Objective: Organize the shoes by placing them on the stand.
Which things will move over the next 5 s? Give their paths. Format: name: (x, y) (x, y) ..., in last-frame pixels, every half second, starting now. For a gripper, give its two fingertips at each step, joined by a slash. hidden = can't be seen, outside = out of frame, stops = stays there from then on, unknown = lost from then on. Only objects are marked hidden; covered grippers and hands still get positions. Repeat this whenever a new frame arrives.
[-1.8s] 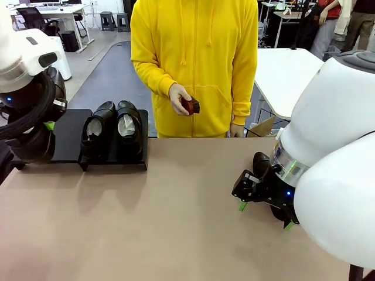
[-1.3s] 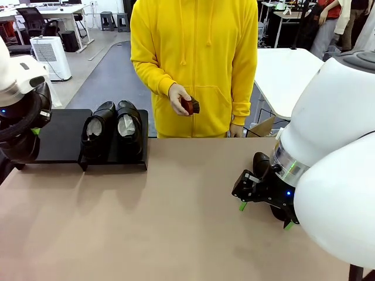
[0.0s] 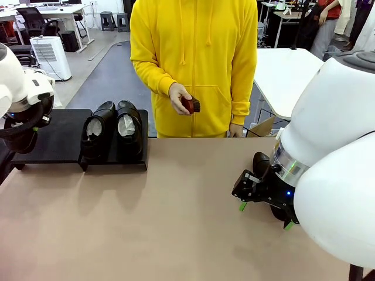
black leather shoe: (28, 122) (31, 125) (32, 129) stops
robot's left gripper: (35, 127)/(34, 127) (39, 130)/(38, 130) (42, 134)/(33, 132) (46, 124)/(21, 120) (50, 128)/(20, 123) (51, 126)/(21, 122) (60, 113)/(28, 107) (44, 128)/(11, 124) (47, 142)/(20, 138) stops
robot's right gripper: (283, 226)/(243, 207) (283, 226)/(243, 207) (283, 226)/(243, 207) (283, 226)/(243, 207) (283, 226)/(243, 207) (283, 226)/(243, 207) (283, 226)/(243, 207) (283, 226)/(243, 207) (284, 226)/(243, 207) (303, 195)/(261, 188) (298, 173)/(263, 175)

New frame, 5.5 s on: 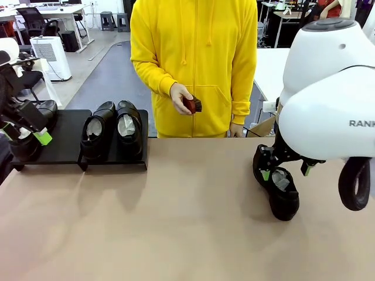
black leather shoe: (276, 186) (276, 186) (276, 186) (276, 186) (276, 186) (276, 186) (276, 186) (276, 187) (277, 187) (277, 178) (237, 189)
robot's right gripper: (302, 174)/(266, 177) (284, 170)/(255, 173) (273, 177)/(245, 177) (274, 184)/(246, 182) (274, 190)/(246, 186) (274, 190)/(246, 187) (273, 189)/(247, 186) (268, 191)/(255, 190) (267, 191)/(266, 191) (268, 184)/(267, 184) (228, 190)/(226, 190)

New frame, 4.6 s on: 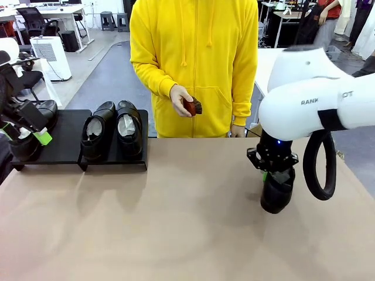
black leather shoe: (277, 176) (227, 192) (208, 201) (196, 208) (185, 215) stops
robot's left gripper: (46, 142)/(18, 137) (46, 142)/(18, 137) (46, 142)/(18, 137) (46, 142)/(18, 137) (46, 142)/(18, 137) (46, 142)/(18, 137) (46, 142)/(18, 137) (46, 142)/(18, 137) (46, 142)/(18, 137) (51, 145)/(24, 140) (117, 191)/(83, 194)
robot's right gripper: (266, 180)/(265, 180) (216, 197)/(215, 197) (187, 205)/(186, 205) (174, 212)/(173, 212) (177, 214)/(163, 212) (186, 204)/(156, 198) (187, 208)/(154, 201) (186, 206)/(153, 200) (202, 195)/(169, 189) (291, 194)/(255, 176) (304, 204)/(269, 181)

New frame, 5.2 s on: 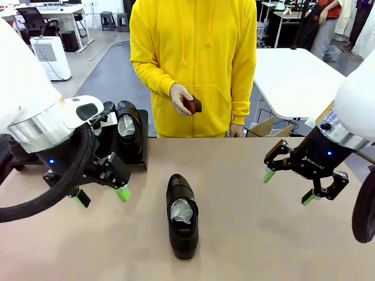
black leather shoe: (182, 217) (182, 217) (182, 217) (182, 217) (182, 217) (182, 217) (181, 217) (179, 218) (150, 194) (101, 153) (94, 147)
robot's left gripper: (126, 199)/(90, 204) (128, 197)/(92, 203) (172, 209)/(136, 218) (181, 213)/(149, 219) (180, 214)/(148, 219) (176, 223)/(150, 227) (178, 231)/(167, 232) (170, 230)/(169, 230) (158, 213)/(156, 212) (79, 157)/(77, 157) (76, 157)/(74, 157)

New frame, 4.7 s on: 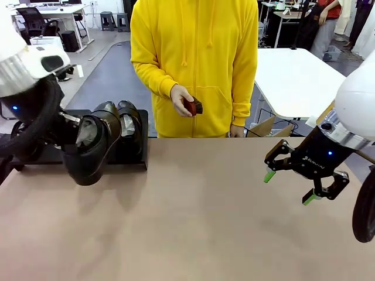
black leather shoe: (91, 143) (90, 139) (66, 105) (64, 112) (62, 119) (66, 122) (67, 125) (66, 127) stops
robot's left gripper: (74, 154)/(73, 154) (74, 153)/(73, 153) (45, 114)/(43, 114) (38, 121)/(36, 121) (46, 131)/(45, 131) (52, 134)/(51, 134) (54, 136)/(52, 136) (53, 134)/(46, 133) (56, 123)/(34, 120) (55, 117)/(22, 114) (58, 119)/(26, 116)

